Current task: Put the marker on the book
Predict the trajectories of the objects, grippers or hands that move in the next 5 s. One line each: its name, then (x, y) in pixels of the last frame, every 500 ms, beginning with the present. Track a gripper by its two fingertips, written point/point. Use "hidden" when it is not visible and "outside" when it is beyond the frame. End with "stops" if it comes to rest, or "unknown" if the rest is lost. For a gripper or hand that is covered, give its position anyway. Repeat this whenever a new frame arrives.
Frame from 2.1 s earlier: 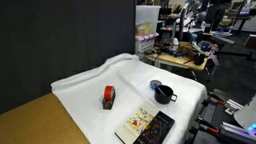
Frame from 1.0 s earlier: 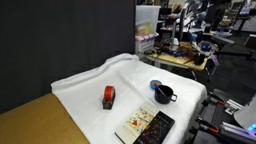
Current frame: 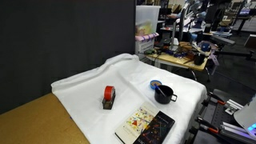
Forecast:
gripper: (213, 31)/(207, 32) (213, 31)/(207, 32) (213, 31)/(207, 32) (213, 31)/(207, 32) (213, 31)/(207, 32) (213, 31)/(207, 32) (211, 30)/(205, 32) (195, 26)/(188, 28) (182, 32)/(175, 34) (180, 29)/(172, 32) (174, 38)/(167, 41)

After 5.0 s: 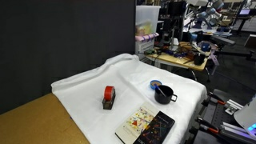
gripper: (174, 38)/(167, 41) (171, 49)/(164, 53) (171, 50)/(164, 54) (172, 53)/(165, 57) (174, 62)/(167, 68) (174, 64)/(167, 70) (174, 65)/(167, 71) (173, 71)/(166, 78) (171, 75)/(165, 82) stops

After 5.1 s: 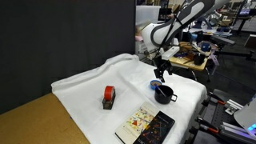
gripper: (170, 75)/(164, 82) (168, 80)/(162, 88) (167, 81)/(161, 88) (165, 80)/(158, 88) (158, 79)/(152, 85) (157, 78)/(151, 85) (157, 79)/(151, 85) (158, 78)/(151, 84) (159, 81)/(153, 87) stops

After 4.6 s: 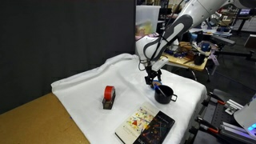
blue-capped marker: (161, 91) (161, 91) (161, 91) (161, 91) (161, 91) (161, 91) (161, 91) (160, 91) (160, 90) (158, 88) (154, 82)
gripper: (159, 81)/(153, 88) (160, 82)/(154, 88) (159, 81)/(152, 88) (158, 82)/(152, 89) (159, 82)/(152, 88) (159, 82)/(152, 88) (158, 84)/(154, 88) (157, 86)/(155, 87) (156, 85)/(155, 87) (153, 80)/(152, 81) (150, 72)/(149, 73)

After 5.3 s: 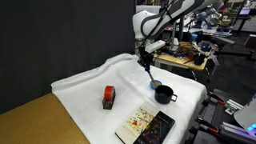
blue-capped marker: (152, 78) (150, 78) (153, 86) (160, 94) (163, 95) (164, 95) (163, 98) (162, 100) (162, 102) (160, 102) (158, 104)
gripper: (148, 70)/(147, 71) (146, 69)/(144, 70) (147, 76)/(146, 78) (152, 85)/(151, 87) (156, 87)/(155, 89) (157, 87)/(156, 89) (157, 87)/(156, 89) (155, 92)/(155, 94) (154, 95)/(153, 98) (154, 95)/(153, 98) (148, 97)/(148, 100)

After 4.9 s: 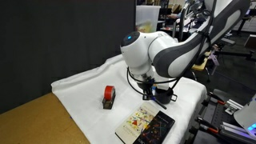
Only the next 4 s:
blue-capped marker: (159, 103) (155, 107) (151, 112) (150, 117) (150, 120) (150, 123) stops
gripper: (150, 96)/(150, 99) (143, 103)/(143, 106) (141, 105)/(142, 109) (142, 108)/(142, 111) (143, 109)/(143, 112) (144, 110)/(144, 114) (143, 108)/(144, 116) stops

